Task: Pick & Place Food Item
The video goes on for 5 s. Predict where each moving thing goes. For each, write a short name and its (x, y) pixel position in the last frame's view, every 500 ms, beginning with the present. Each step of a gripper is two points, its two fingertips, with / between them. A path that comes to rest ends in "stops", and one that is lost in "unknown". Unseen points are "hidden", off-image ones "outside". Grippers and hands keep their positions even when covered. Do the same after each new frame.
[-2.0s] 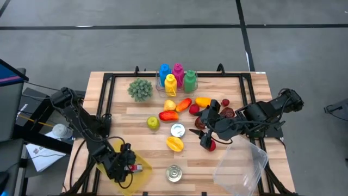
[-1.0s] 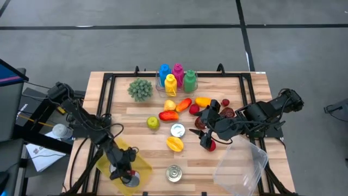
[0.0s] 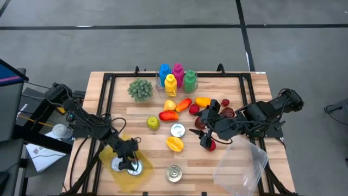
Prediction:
blue-labeled flat can: (174, 174) (174, 174) (174, 174) (174, 174) (174, 174) (174, 174) (174, 174) (174, 174) (174, 174) (171, 164) (170, 159)
robot's left gripper: (134, 160)/(134, 170) (135, 157)/(132, 163) (146, 133)/(142, 141) (160, 140)/(159, 148) (165, 154)/(165, 162) (177, 159)/(177, 166) (174, 160)/(173, 172) (177, 164)/(174, 179) (176, 162)/(174, 176) (171, 152)/(172, 163) (170, 132)/(172, 143)
robot's right gripper: (189, 129)/(194, 115) (190, 129)/(194, 115) (190, 130)/(194, 116) (192, 140)/(196, 125) (207, 160)/(208, 144) (210, 161)/(210, 145) (216, 169)/(215, 152) stops

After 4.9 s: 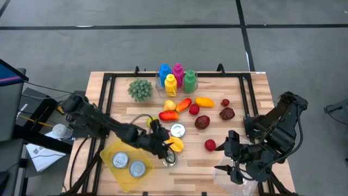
robot's left gripper: (170, 133)/(173, 143) (170, 153)/(167, 168) (174, 151)/(173, 166) (174, 156)/(172, 170) (171, 157)/(169, 171) (170, 163)/(167, 173) (170, 158)/(169, 169) (156, 146)/(161, 154) (160, 149)/(165, 156) (163, 152)/(163, 153) (165, 147)/(165, 147)

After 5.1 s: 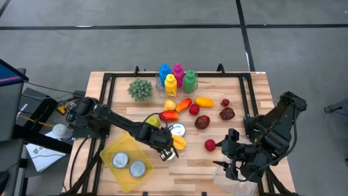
blue-labeled flat can: (168, 153) (165, 150) (163, 148) (164, 147) (163, 145) (159, 144) (158, 143) (156, 141) (152, 137) stops
robot's left gripper: (164, 146)/(164, 146) (163, 144)/(163, 144) (156, 140)/(160, 146) (153, 139)/(159, 146) (156, 144)/(156, 144) (155, 138)/(155, 138) (154, 137)/(154, 137) (153, 137)/(153, 137) (149, 135)/(149, 135) (151, 135)/(153, 140) (152, 131)/(155, 144)

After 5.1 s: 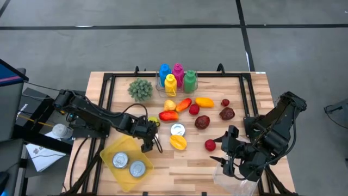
robot's left gripper: (152, 130)/(154, 143) (143, 129)/(147, 140) (143, 125)/(148, 131) (142, 129)/(145, 133) (144, 132)/(144, 132) (146, 129)/(146, 129) (155, 128)/(157, 133) (157, 142)/(160, 149) (147, 129)/(154, 138) stops

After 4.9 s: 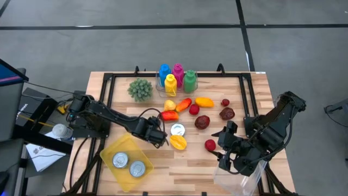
blue-labeled flat can: hidden hidden hidden (147, 141) (146, 146) (149, 146) (152, 147) (155, 147) (167, 140) (181, 131) (186, 126)
robot's left gripper: (148, 130)/(156, 136) (145, 134)/(153, 140) (148, 137)/(153, 141) (139, 142)/(142, 149) (142, 144)/(143, 152) (145, 145)/(145, 153) (149, 142)/(150, 150) (149, 142)/(149, 151) (149, 142)/(153, 150) (166, 134)/(167, 135) (171, 123)/(174, 120)
robot's right gripper: (208, 150)/(212, 136) (208, 150)/(212, 136) (207, 149)/(211, 135) (191, 148)/(194, 133) (160, 156)/(159, 140) (153, 151)/(152, 135) (152, 152)/(152, 137) (155, 151)/(154, 142) (167, 144)/(167, 135) (183, 132)/(183, 128) (188, 130)/(188, 127)

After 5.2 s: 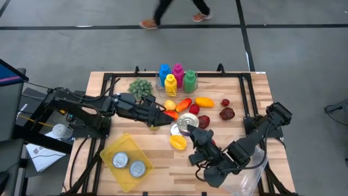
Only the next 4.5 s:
blue-labeled flat can: (188, 124) (186, 122) (186, 123) (187, 118) (175, 127) (149, 152) (136, 167) (135, 169) stops
robot's left gripper: (171, 123)/(174, 119) (178, 124)/(180, 120) (179, 123)/(181, 120) (181, 121)/(182, 118) (177, 116)/(178, 114) (139, 145)/(142, 149) (131, 164)/(134, 167) (130, 161)/(133, 164) (132, 166)/(134, 169) (133, 165)/(135, 169)
robot's right gripper: (187, 129)/(188, 125) (185, 127)/(186, 123) (185, 128)/(186, 124) (182, 130)/(187, 121) (190, 149)/(199, 137) (193, 155)/(203, 141) (191, 152)/(202, 138) stops

